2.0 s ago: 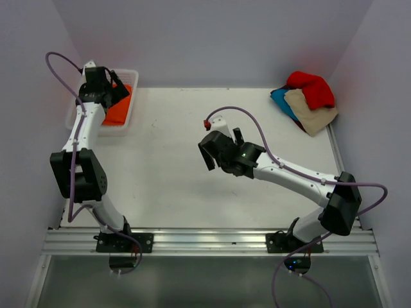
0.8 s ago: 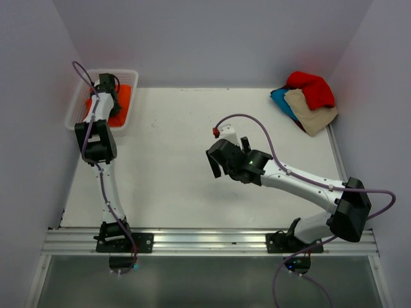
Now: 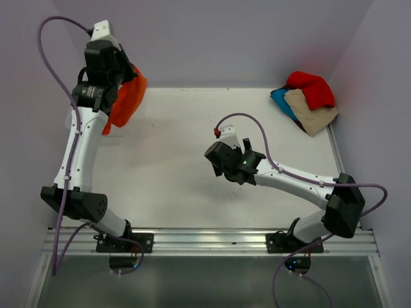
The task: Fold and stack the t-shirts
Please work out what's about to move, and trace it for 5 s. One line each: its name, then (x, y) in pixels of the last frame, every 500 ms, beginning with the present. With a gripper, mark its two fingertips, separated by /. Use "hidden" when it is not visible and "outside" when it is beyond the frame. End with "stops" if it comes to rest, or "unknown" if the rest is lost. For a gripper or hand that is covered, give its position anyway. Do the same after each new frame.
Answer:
orange t-shirt: (123, 99) (189, 152) (217, 174) (206, 203) (204, 205) (204, 204) (204, 204) (203, 199) (202, 187) (207, 168) (215, 166)
robot's left gripper: (130, 65)/(130, 65) (180, 137)/(180, 137) (216, 156)/(216, 156) (182, 131)/(206, 136) (170, 166)/(193, 168) (168, 190)/(191, 188) (161, 212)/(183, 211) (178, 209)/(178, 209) (177, 171)/(177, 171) (170, 133)/(176, 133) (182, 148)/(205, 152)
robot's right gripper: (223, 164)/(245, 157) (255, 140)/(282, 145) (259, 146)/(285, 151) (266, 143)/(292, 151) (253, 157)/(277, 160) (219, 180)/(235, 178) (214, 176)/(225, 174) (224, 173)/(224, 173) (239, 162)/(239, 162) (253, 152)/(253, 152) (245, 161)/(266, 162)

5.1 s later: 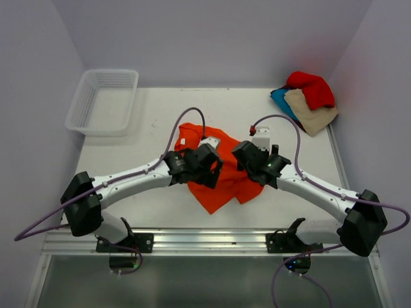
orange t-shirt: (218, 165) (218, 165) (218, 165) (219, 163) (221, 160) (224, 158) (225, 158) (225, 158) (224, 158) (216, 154) (207, 150)
robot's left gripper: (193, 173)/(214, 180) (191, 209)/(209, 218) (205, 200)/(221, 211) (214, 206)/(214, 206) (215, 168)/(215, 168) (201, 133)/(201, 133) (201, 132)/(201, 132) (201, 135)/(201, 135) (197, 135)/(197, 135) (190, 134)/(190, 134) (137, 109)/(137, 109)
robot's right gripper: (246, 161)/(267, 162) (250, 158)/(271, 161) (256, 155)/(277, 159) (265, 154)/(285, 159) (252, 174)/(263, 175) (238, 183)/(245, 182) (231, 187)/(237, 187) (224, 185)/(232, 185) (227, 185)/(228, 185) (240, 177)/(240, 177) (282, 125)/(282, 125)

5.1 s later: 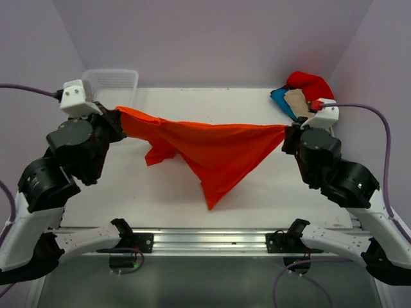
orange t-shirt: (204, 149) (203, 128) (201, 103) (198, 79) (201, 116) (204, 141) (205, 142) (206, 139) stops
robot's left gripper: (120, 110)/(120, 110) (117, 111)/(117, 111) (164, 65)/(164, 65) (122, 64)/(122, 64) (153, 165)/(153, 165) (151, 179)/(151, 179) (154, 171)/(154, 171) (159, 155)/(159, 155) (158, 140)/(158, 140) (146, 142)/(167, 140) (154, 150)/(168, 149)
robot's right gripper: (288, 126)/(288, 126) (316, 113)/(316, 113) (267, 69)/(267, 69) (281, 73)/(281, 73) (260, 152)/(260, 152) (268, 167)/(268, 167) (268, 166)/(268, 166) (274, 156)/(274, 156) (270, 150)/(270, 150) (263, 149)/(278, 150) (273, 155)/(273, 155)

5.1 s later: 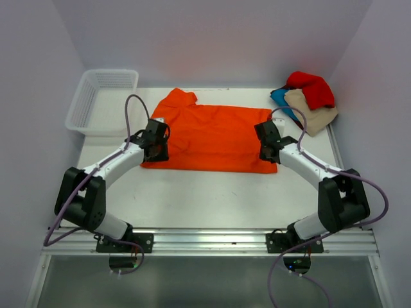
orange t-shirt: (207, 135) (207, 135) (207, 138) (207, 150) (206, 161) stops
robot's left gripper: (160, 158)/(166, 158) (164, 161)/(166, 160) (166, 166)/(167, 166) (168, 187)/(171, 187) (162, 192)/(165, 192) (157, 140)/(174, 136) (163, 110)/(178, 107) (168, 108)/(180, 105) (173, 108)/(174, 108) (170, 106)/(175, 105) (169, 107)/(174, 106)
robot's right gripper: (269, 156)/(269, 156) (260, 161)/(260, 161) (260, 169)/(260, 169) (256, 182)/(256, 182) (263, 196)/(263, 196) (247, 152)/(265, 152) (251, 151)/(269, 153) (254, 156)/(271, 157) (264, 153)/(276, 156) stops

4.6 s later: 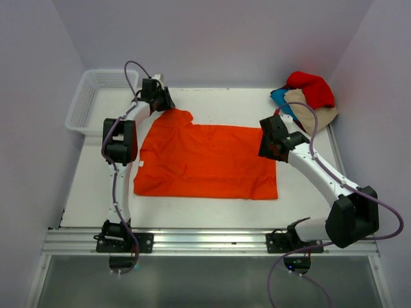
robot's left gripper: (170, 106)/(175, 105) (168, 107)/(173, 105) (168, 98)/(173, 97) (167, 102)/(172, 101) (170, 104)/(174, 103) (172, 105)/(172, 105) (170, 109)/(170, 109) (170, 109)/(170, 109) (172, 109)/(172, 109) (171, 110)/(171, 110) (165, 95)/(165, 95)
robot's right gripper: (265, 153)/(277, 155) (264, 154)/(276, 156) (263, 155)/(275, 158) (263, 156)/(274, 158) (261, 155)/(272, 157) (262, 155)/(273, 157) (265, 141)/(279, 147) (265, 130)/(278, 136) (270, 124)/(274, 127) (270, 125)/(270, 125) (273, 128)/(273, 128)

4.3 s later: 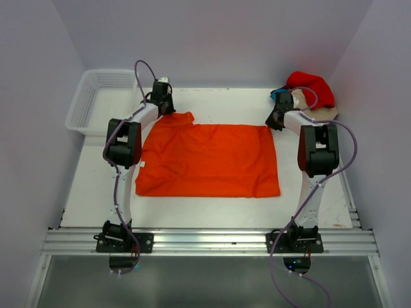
orange t-shirt: (206, 158) (207, 160) (208, 161) (209, 163) (209, 168) (209, 169) (209, 169) (209, 169) (209, 167) (208, 159) (208, 159)
robot's left gripper: (172, 110)/(172, 110) (168, 106)/(168, 106) (162, 97)/(162, 97) (155, 125)/(155, 125) (154, 146)/(154, 146) (154, 150)/(154, 150) (139, 158)/(160, 152) (161, 159)/(161, 159) (164, 165)/(164, 165) (177, 130)/(177, 130) (194, 115)/(194, 115)
robot's right gripper: (270, 125)/(270, 125) (271, 128)/(271, 128) (277, 119)/(277, 119) (281, 134)/(281, 134) (275, 154)/(275, 154) (276, 156)/(276, 156) (273, 156)/(288, 161) (266, 155)/(266, 155) (264, 160)/(264, 160) (244, 176)/(244, 176) (235, 209)/(235, 209)

